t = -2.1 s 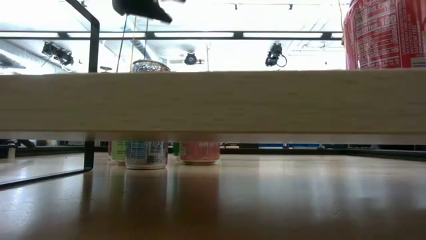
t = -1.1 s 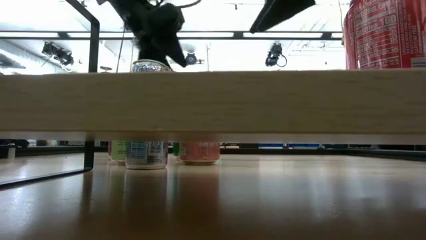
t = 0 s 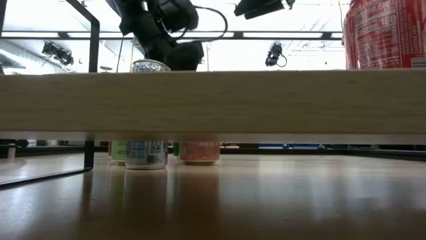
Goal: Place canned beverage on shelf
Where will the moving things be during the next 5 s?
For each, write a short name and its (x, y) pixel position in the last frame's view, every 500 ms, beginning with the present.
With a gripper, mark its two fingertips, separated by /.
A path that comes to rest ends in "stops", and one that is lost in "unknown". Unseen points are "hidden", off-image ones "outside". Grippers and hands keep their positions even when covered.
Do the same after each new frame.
green soda can: (187, 132) (188, 131) hidden (230, 51) (245, 28) (265, 35) (268, 37) stops
left gripper: (191, 110)/(177, 111) (191, 122)/(181, 123) (202, 97)/(190, 100) (231, 35)/(218, 44) (247, 2)/(230, 17) (273, 10)/(248, 26) (279, 15)/(250, 28) (283, 1)/(250, 17) (268, 0)/(244, 2) (226, 52)/(215, 60) (220, 67)/(212, 76)
right gripper: (235, 13)/(246, 18) (236, 17)/(246, 23) (239, 23)/(248, 27) (258, 17)/(269, 19) (273, 15)/(285, 16) (278, 12)/(289, 13) (280, 11)/(291, 11) stops

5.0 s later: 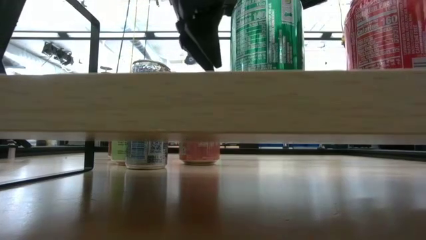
pink can with wavy lines: (199, 129) (199, 129) (199, 129) (197, 127) (193, 119) (187, 71) (181, 23) (176, 1) (182, 0) hidden hidden
left gripper: (220, 67)/(212, 76) (219, 82)/(206, 88) (210, 105)/(196, 108) (203, 113)/(192, 115) (198, 103)/(188, 106) outside outside outside outside outside outside

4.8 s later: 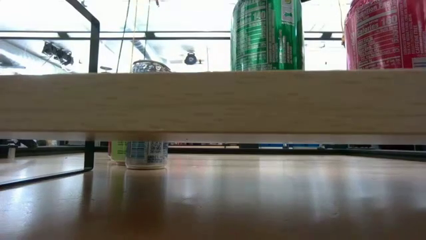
pink can with wavy lines: hidden hidden (326, 0) (318, 0) (315, 0) (310, 1) (308, 1) stops
left gripper: outside outside outside outside outside outside (273, 17)/(234, 35) (260, 23)/(220, 37) outside outside outside

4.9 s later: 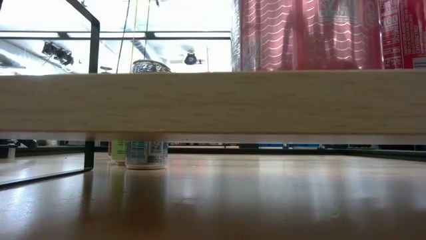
pink can with wavy lines: (307, 1) (301, 1) (297, 1) (295, 2) (303, 2) (315, 2) (328, 1) (339, 1) stops

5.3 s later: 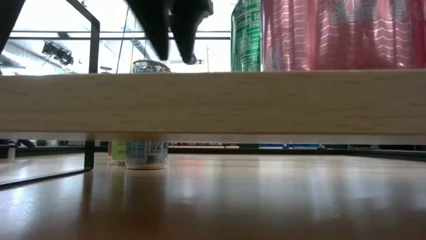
tall silver and blue can: (148, 115) (148, 115) (149, 114) (154, 107) (170, 73) (163, 47) (159, 35) (162, 15) (140, 2) (139, 0) (131, 0)
left gripper: (164, 59)/(188, 63) (159, 64)/(178, 70) (151, 83)/(166, 87) (149, 92)/(161, 95) (168, 60)/(176, 65) (158, 28)/(170, 36) (152, 8)/(166, 18) outside outside outside outside

